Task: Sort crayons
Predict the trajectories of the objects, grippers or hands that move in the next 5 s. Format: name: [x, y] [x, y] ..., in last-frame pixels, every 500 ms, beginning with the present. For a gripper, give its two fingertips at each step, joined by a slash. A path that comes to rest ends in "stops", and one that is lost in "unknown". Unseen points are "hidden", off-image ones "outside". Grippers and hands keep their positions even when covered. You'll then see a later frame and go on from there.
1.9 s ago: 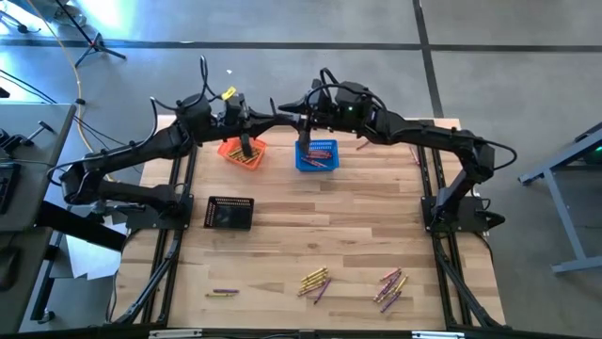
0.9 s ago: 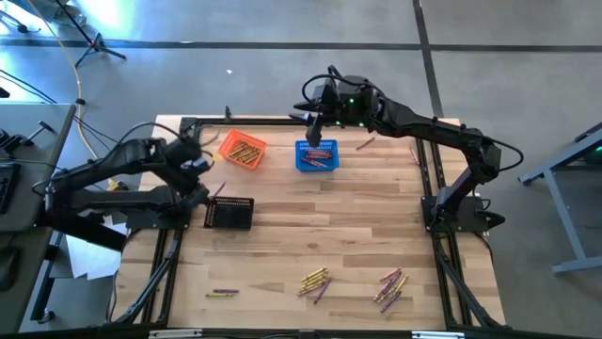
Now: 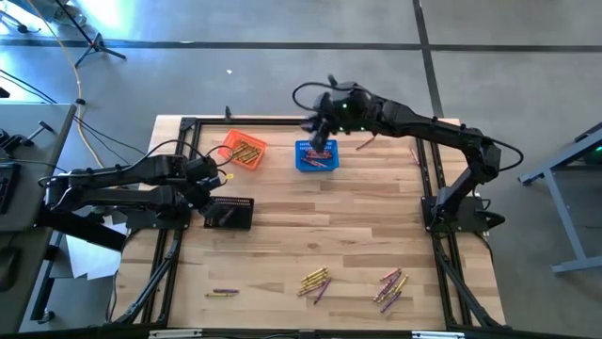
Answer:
pink crayon: [365, 144] hidden hidden hidden hidden hidden hidden hidden hidden hidden [318, 157]
robot's left gripper: [215, 214]/[217, 216] [223, 212]/[224, 214] [232, 203]/[233, 205] [237, 174]/[238, 177] [236, 164]/[238, 167] [239, 162]/[242, 165] [242, 163]/[244, 166] [241, 163]/[244, 166] [241, 164]/[243, 167] [238, 166]/[240, 169] [238, 170]/[239, 173]
robot's right gripper: [304, 127]/[307, 121] [351, 146]/[356, 140] [363, 145]/[363, 138] [366, 148]/[365, 142] [365, 149]/[362, 143] [365, 154]/[363, 149] [365, 154]/[364, 153] [346, 133]/[346, 133] [300, 146]/[300, 145] [309, 156]/[309, 155] [325, 156]/[326, 151]

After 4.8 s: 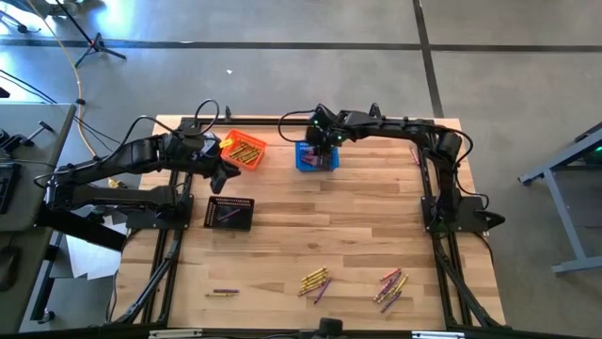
robot's left gripper: [238, 169]/[240, 172] [237, 168]/[239, 171] [238, 163]/[240, 165] [241, 155]/[244, 158] [244, 151]/[246, 154] [241, 145]/[244, 148] [240, 142]/[243, 145] [241, 143]/[243, 146] [241, 147]/[243, 150] stops
robot's right gripper: [313, 155]/[314, 151] [340, 155]/[342, 151] [367, 132]/[370, 130] [397, 145]/[400, 143] [400, 146]/[404, 145] [401, 139]/[405, 137] [393, 135]/[396, 133] [403, 143]/[407, 141] [407, 147]/[411, 145] [406, 144]/[410, 142] [407, 150]/[411, 148]

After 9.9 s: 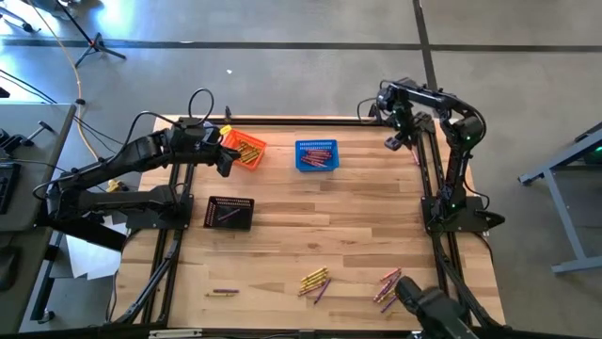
robot's left gripper: [237, 152]/[240, 155] [238, 152]/[240, 155] [244, 143]/[246, 146] [272, 131]/[273, 135] [298, 128]/[298, 132] [299, 118]/[300, 122] [300, 110]/[301, 114] [299, 109]/[300, 113] [297, 106]/[298, 110] [294, 101]/[295, 105] [294, 101]/[295, 104]
robot's right gripper: [411, 150]/[415, 147] [409, 155]/[413, 153] [399, 151]/[403, 148] [392, 151]/[397, 150] [408, 150]/[413, 148] [411, 158]/[413, 158] [412, 165]/[412, 165] [410, 145]/[410, 145] stops

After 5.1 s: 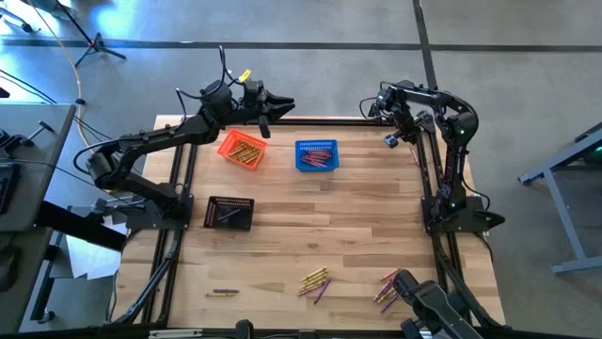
pink crayon: [415, 156] [415, 156] [415, 156] [416, 159] [416, 161] [398, 172] [381, 182] [366, 190] [352, 197] [343, 202] [341, 204]
robot's left gripper: [294, 101]/[295, 104] [294, 101]/[295, 105] [294, 107]/[295, 111] [294, 108]/[295, 111] [294, 108]/[295, 111] [290, 106]/[291, 109] [288, 105]/[288, 108] [286, 109]/[287, 112] [265, 119]/[266, 123] [250, 122]/[250, 126] [245, 124]/[246, 129]
robot's right gripper: [414, 145]/[414, 145] [411, 141]/[411, 141] [413, 146]/[413, 146] [414, 147]/[414, 147] [418, 150]/[418, 150] [407, 158]/[407, 158] [390, 132]/[390, 132] [361, 138]/[361, 138] [346, 176]/[346, 176] [346, 198]/[346, 197] [339, 209]/[344, 204]

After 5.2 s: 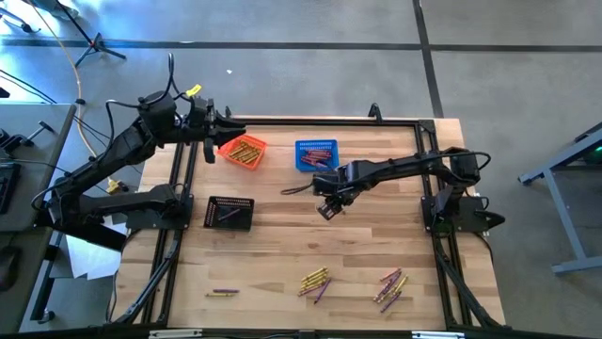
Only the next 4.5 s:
pink crayon: [340, 204] [340, 204] [340, 204] hidden hidden [314, 155] stops
robot's right gripper: [334, 207]/[342, 200] [332, 203]/[340, 198] [335, 203]/[342, 198] [338, 202]/[339, 201] [314, 182]/[315, 181] [308, 145]/[309, 144] [318, 148]/[319, 147] [317, 150]/[319, 147] [337, 166]/[340, 164] [373, 234]/[374, 230]

